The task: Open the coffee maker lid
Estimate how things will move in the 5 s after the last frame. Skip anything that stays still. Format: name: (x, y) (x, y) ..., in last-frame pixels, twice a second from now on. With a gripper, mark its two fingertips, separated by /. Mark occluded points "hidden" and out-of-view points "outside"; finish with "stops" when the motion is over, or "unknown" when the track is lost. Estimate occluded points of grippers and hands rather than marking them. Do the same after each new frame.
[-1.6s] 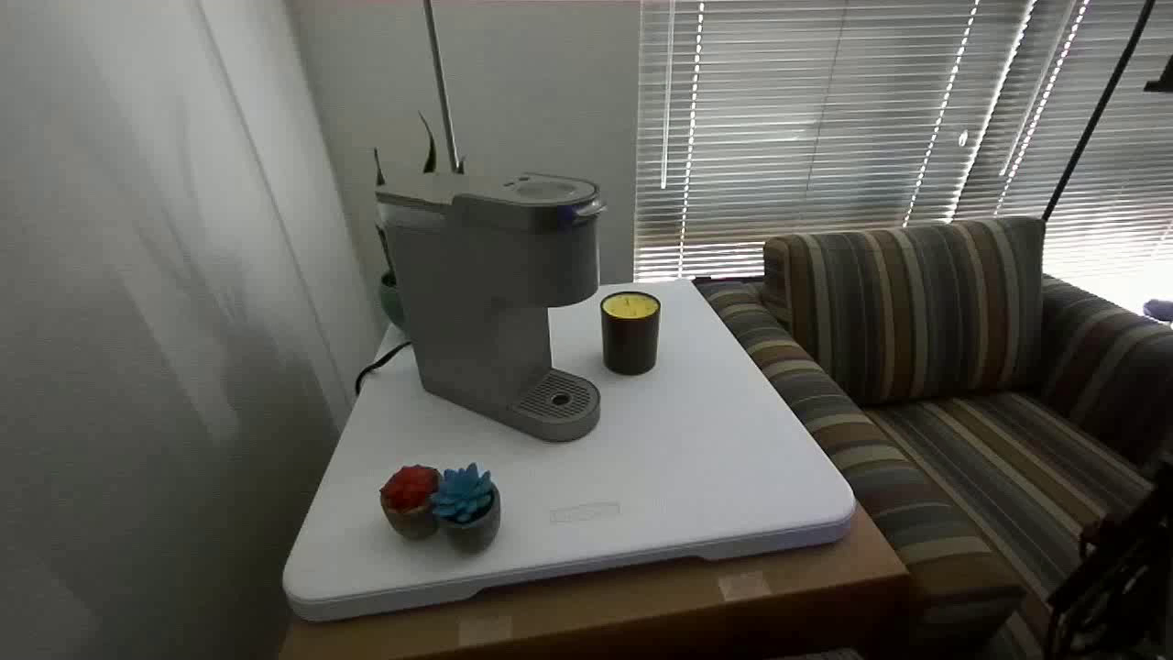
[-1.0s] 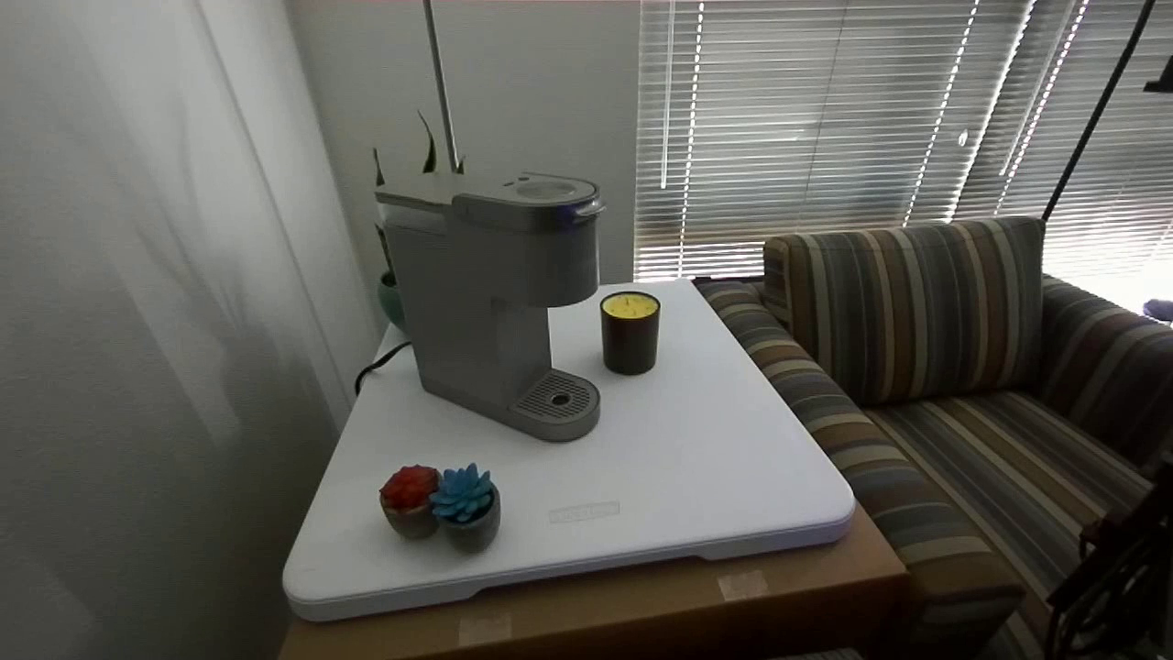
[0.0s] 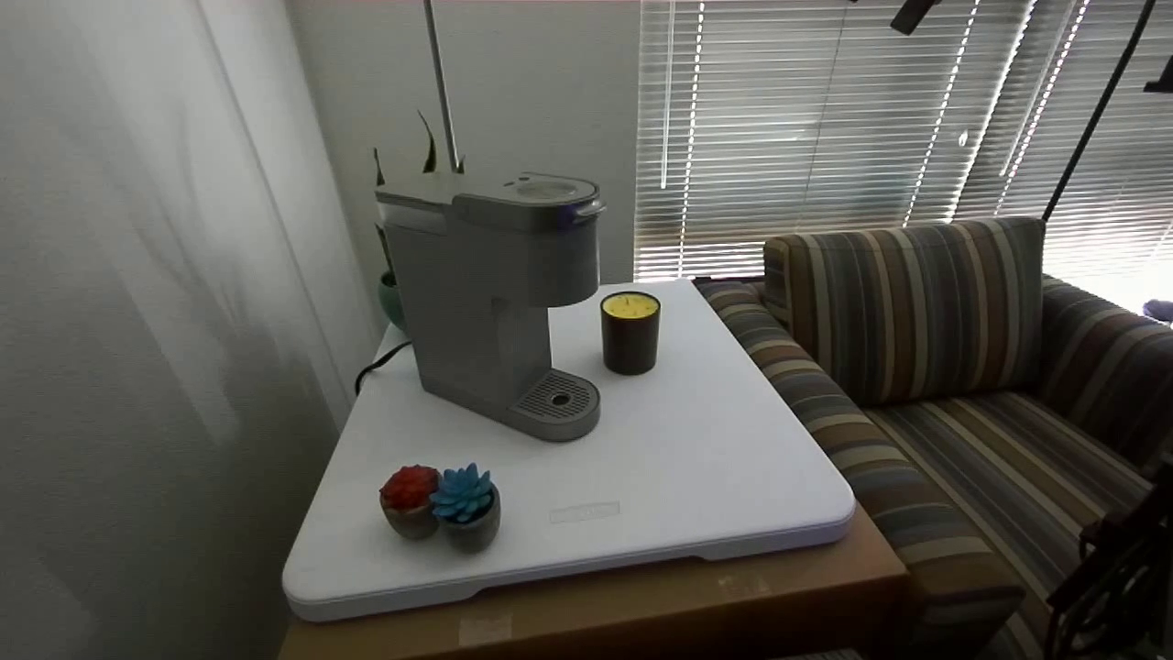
gripper: (893, 24)/outside (842, 46)/(793, 18) (752, 135)/(692, 114) (754, 134)/(690, 115) (770, 216)/(697, 214) (791, 224)/(721, 232) (746, 236)/(662, 230) (723, 238)/(649, 219) (663, 254)/(631, 242) (617, 253)/(617, 253) (632, 236)/(632, 235)

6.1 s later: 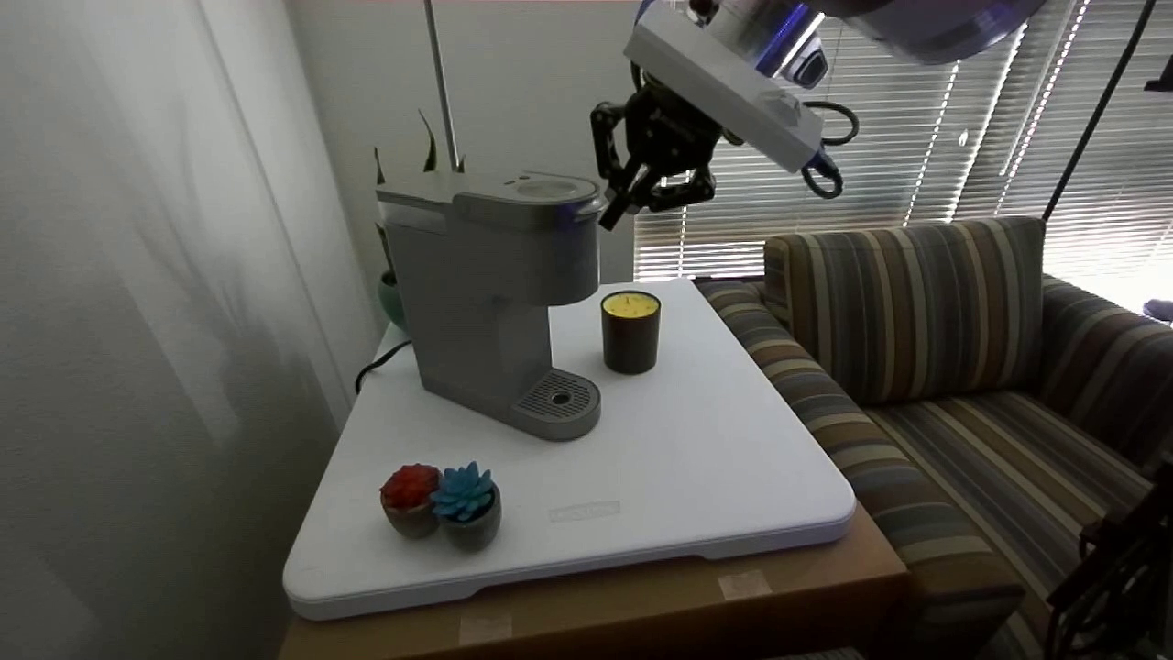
gray coffee maker lid: (528, 200) (528, 200) (528, 200) (528, 200) (528, 200) (528, 200) (527, 198) (524, 186) (522, 180) (518, 172) (515, 160)
gripper: (605, 225)/(604, 224) (607, 216)/(606, 216) (604, 188)/(603, 188) (643, 216)/(642, 216) (605, 231)/(604, 231) (594, 231)/(594, 230) (593, 229)/(592, 229) (583, 200)/(582, 199) (574, 171)/(573, 171) (568, 156)/(567, 156) (555, 120)/(554, 119)

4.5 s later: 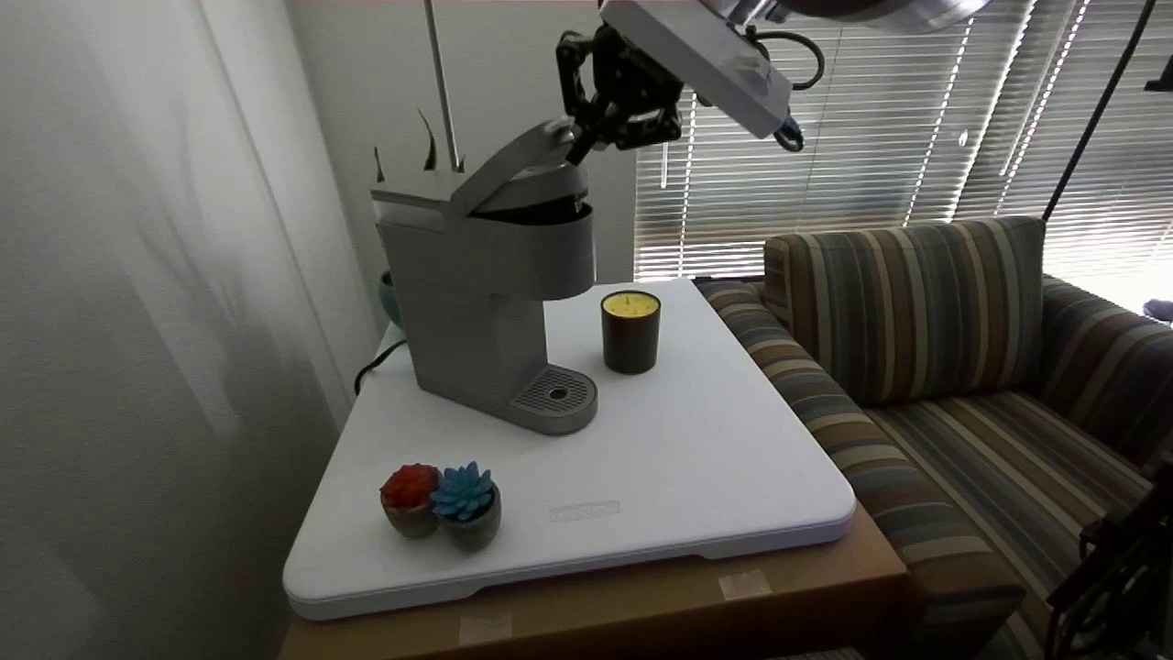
gray coffee maker lid: (519, 172) (515, 160) (512, 155) (509, 151) (507, 148) stops
gripper: (569, 158)/(568, 157) (556, 122)/(555, 122) (537, 93)/(536, 92) (528, 86)/(527, 85) (518, 84)/(517, 84) (503, 78)/(502, 77) (497, 74)/(496, 74) (496, 74)/(496, 73) (535, 70)/(534, 70) (589, 59)/(588, 58) (682, 20)/(675, 19)

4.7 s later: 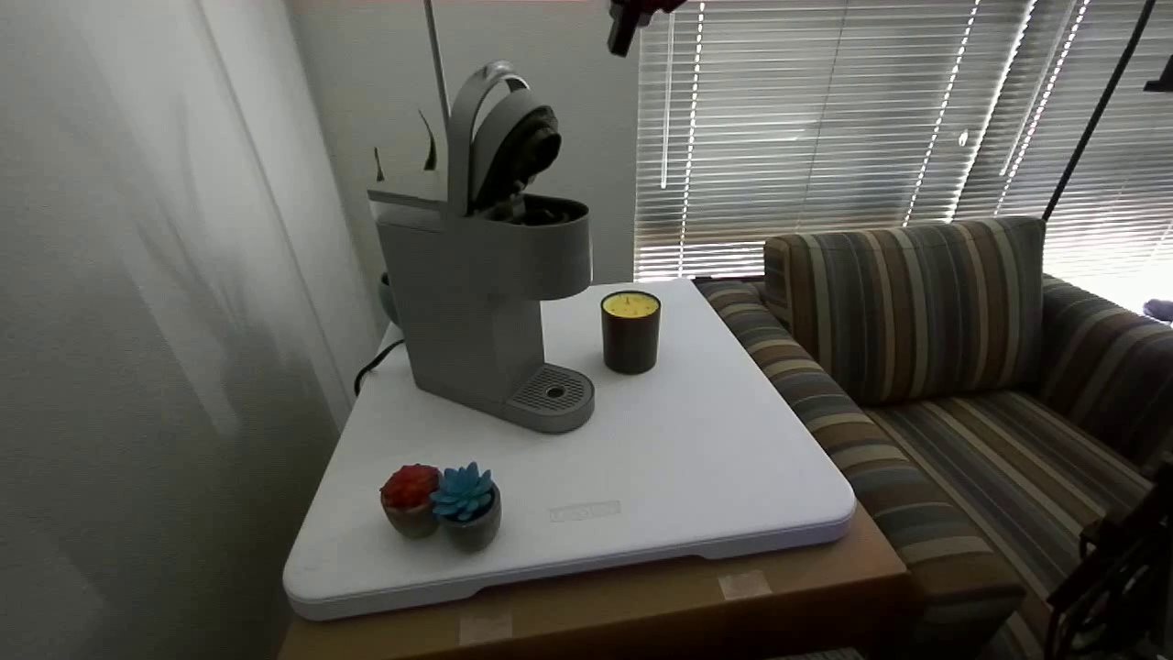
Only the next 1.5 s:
gripper: (613, 47)/(612, 47) (723, 17)/(700, 14) outside outside

